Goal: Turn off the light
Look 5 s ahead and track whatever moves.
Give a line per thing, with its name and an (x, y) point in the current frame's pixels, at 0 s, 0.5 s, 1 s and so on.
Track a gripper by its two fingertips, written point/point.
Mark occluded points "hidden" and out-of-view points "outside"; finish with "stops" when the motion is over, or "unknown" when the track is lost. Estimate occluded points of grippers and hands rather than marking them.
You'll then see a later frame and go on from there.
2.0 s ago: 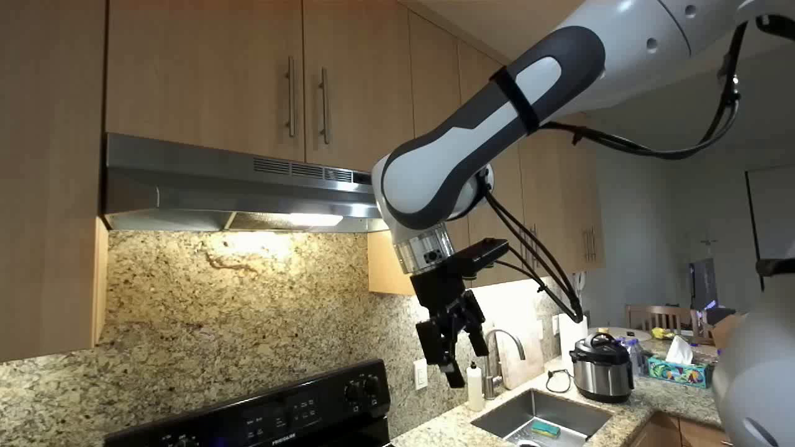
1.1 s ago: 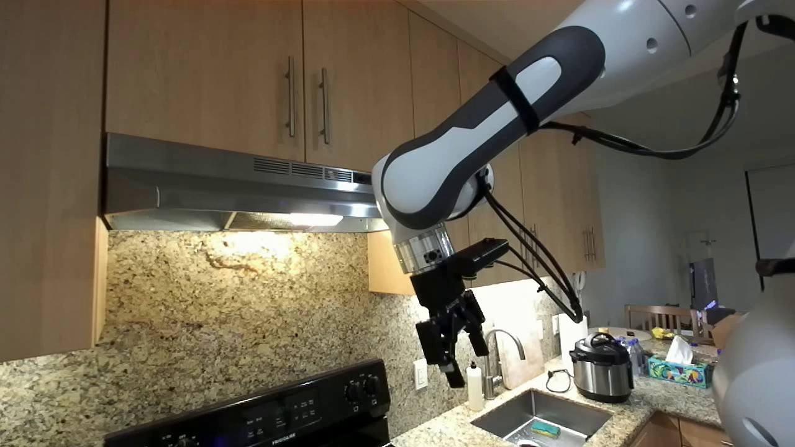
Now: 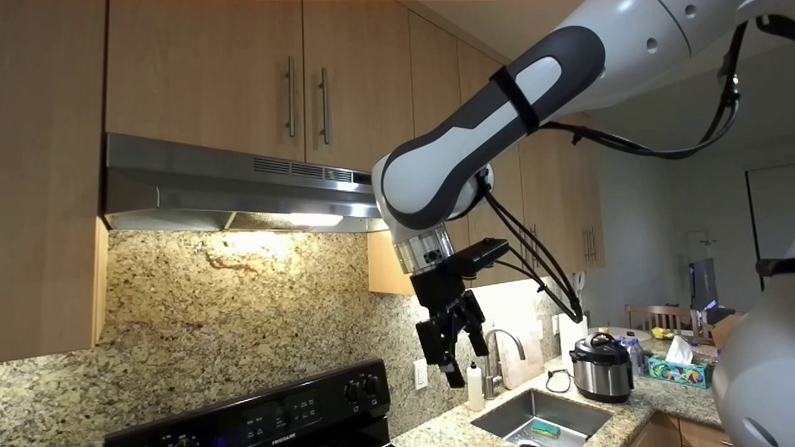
gripper: (482, 355)/(459, 384) (478, 353)/(454, 381) (433, 312)/(398, 332) (390, 257)/(348, 269) (384, 236)/(343, 245) (373, 229)/(331, 234) (380, 198)/(342, 203) (389, 175)/(354, 178) (385, 161)/(351, 160) stops

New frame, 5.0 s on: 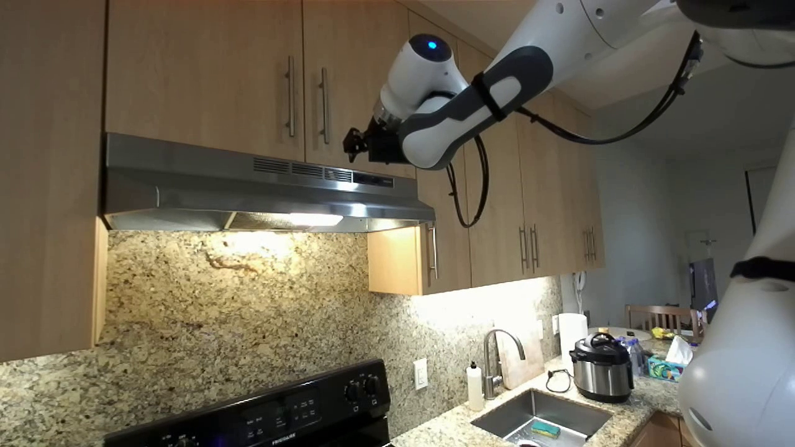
gripper: (385, 161)/(352, 159) (389, 162)/(357, 159) (376, 161)/(344, 154) (374, 170)/(342, 165) (375, 178)/(344, 172) (384, 176)/(356, 166) (391, 173)/(366, 161) (392, 180)/(366, 171) (381, 178)/(357, 169) stops

